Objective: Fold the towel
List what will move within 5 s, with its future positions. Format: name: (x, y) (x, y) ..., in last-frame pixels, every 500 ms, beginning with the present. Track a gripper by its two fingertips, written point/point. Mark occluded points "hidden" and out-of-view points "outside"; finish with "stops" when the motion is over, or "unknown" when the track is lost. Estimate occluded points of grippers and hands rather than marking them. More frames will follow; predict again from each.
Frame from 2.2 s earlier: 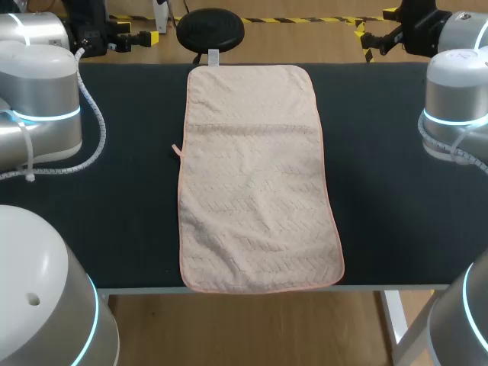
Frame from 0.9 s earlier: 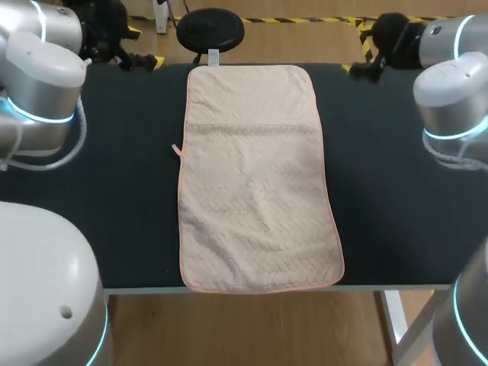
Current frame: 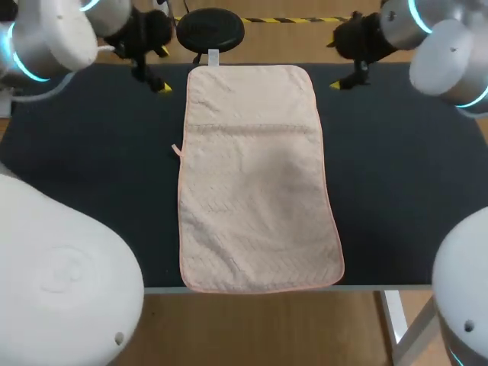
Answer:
pink towel: (256, 183) (256, 183) (256, 183) (256, 183) (256, 183) (256, 183) (256, 183) (256, 183) (257, 179) (256, 153) (254, 103)
robot's left gripper: (168, 58)/(170, 89) (181, 88)/(181, 114) (190, 113)/(192, 140) (192, 127)/(193, 152) (196, 125)/(196, 150) (199, 130)/(199, 154) (198, 132)/(197, 156) (198, 140)/(198, 149) (199, 136)/(199, 136) (192, 93)/(192, 93) (185, 17)/(185, 17)
robot's right gripper: (331, 86)/(327, 52) (317, 120)/(310, 88) (312, 137)/(309, 107) (308, 149)/(307, 121) (311, 155)/(308, 127) (309, 155)/(307, 129) (308, 157)/(306, 132) (307, 147)/(306, 141) (311, 138)/(310, 137) (310, 101)/(310, 99) (320, 24)/(320, 23)

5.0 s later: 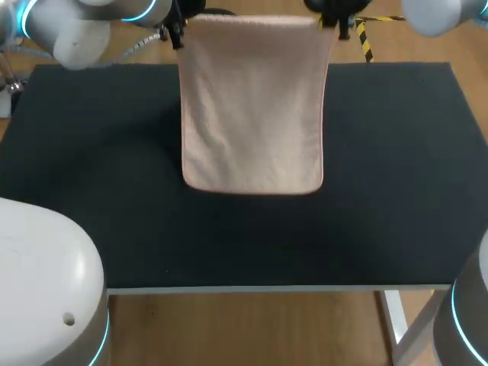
pink towel: (254, 103) (257, 38) (258, 48) (256, 85) (254, 118) (254, 129) stops
robot's left gripper: (185, 17)/(185, 17) outside outside (181, 50)/(181, 50) (185, 93)/(186, 94) (188, 99)/(189, 100) (188, 95)/(189, 95) (188, 85)/(193, 95) (179, 65)/(192, 89) (168, 62)/(171, 88) (170, 74)/(164, 98)
robot's right gripper: (320, 24)/(320, 23) outside outside (326, 53)/(326, 52) (324, 99)/(323, 97) (319, 107)/(318, 106) (311, 98)/(310, 97) (310, 97)/(306, 85) (319, 96)/(311, 65) (322, 93)/(315, 61) (324, 95)/(317, 62)

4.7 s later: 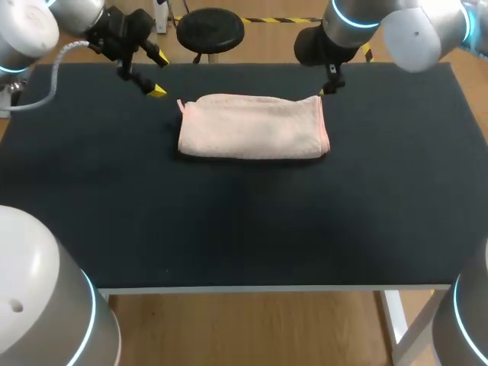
robot's left gripper: (168, 67)/(166, 93) (169, 77)/(162, 102) stops
robot's right gripper: (322, 93)/(316, 61) (325, 96)/(317, 64) (326, 95)/(315, 63) (317, 88)/(315, 54) (312, 84)/(326, 52) (310, 90)/(335, 70) (312, 95)/(340, 93) (308, 108)/(334, 118) (306, 115)/(330, 125) (305, 120)/(327, 130) (305, 119)/(325, 132)

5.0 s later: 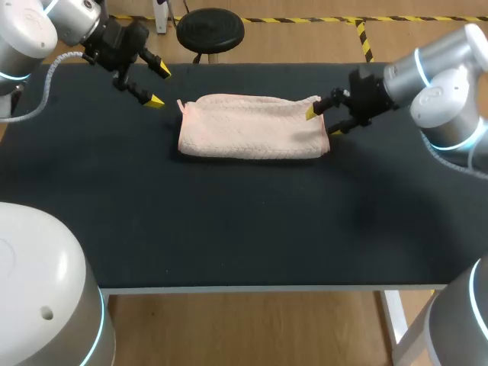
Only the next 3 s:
pink towel: (253, 127) (253, 127) (253, 127) (251, 127) (241, 124) (230, 122) (224, 120)
robot's right gripper: (305, 119)/(325, 132) (303, 120)/(321, 134) (296, 120)/(314, 134) (298, 125)/(311, 133) (298, 128)/(299, 128) (261, 101)/(263, 102) (206, 104)/(208, 104)

